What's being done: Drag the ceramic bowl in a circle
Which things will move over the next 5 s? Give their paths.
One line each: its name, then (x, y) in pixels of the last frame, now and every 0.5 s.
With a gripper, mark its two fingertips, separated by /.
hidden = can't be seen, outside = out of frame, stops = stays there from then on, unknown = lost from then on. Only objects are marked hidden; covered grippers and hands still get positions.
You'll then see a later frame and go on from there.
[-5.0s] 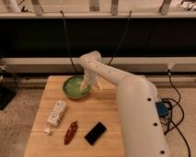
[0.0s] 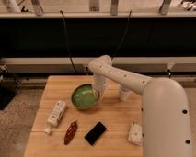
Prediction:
green ceramic bowl: (85, 97) (85, 96) (85, 95) (85, 94) (79, 97) (74, 100) (76, 97) (81, 92) (83, 90) (81, 97) (78, 103)
white plastic bottle: (56, 115) (56, 115) (56, 115) (56, 115) (55, 116) (53, 117) stops
robot's right gripper: (99, 101)/(98, 101) (100, 101)/(99, 101) (100, 101)/(99, 101) (98, 96)/(97, 96) (91, 96)/(90, 96) (87, 102)/(86, 102) (98, 100)/(97, 100) (102, 93)/(101, 93) (95, 92)/(94, 92) (88, 98)/(87, 98) (94, 103)/(93, 103)

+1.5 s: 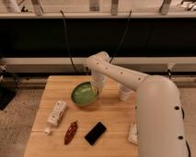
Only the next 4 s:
green ceramic bowl: (85, 94) (79, 97) (74, 100) (76, 97) (81, 92) (83, 90) (81, 97) (78, 103) (86, 99)
white plastic bottle: (56, 115) (55, 116) (53, 117) stops
robot's right gripper: (98, 96)/(97, 96) (91, 96)/(90, 96) (87, 102)/(86, 102) (98, 100)/(97, 100) (102, 93)/(101, 93) (95, 92)/(94, 92) (88, 98)/(87, 98) (94, 103)/(93, 103) (102, 98)/(101, 98)

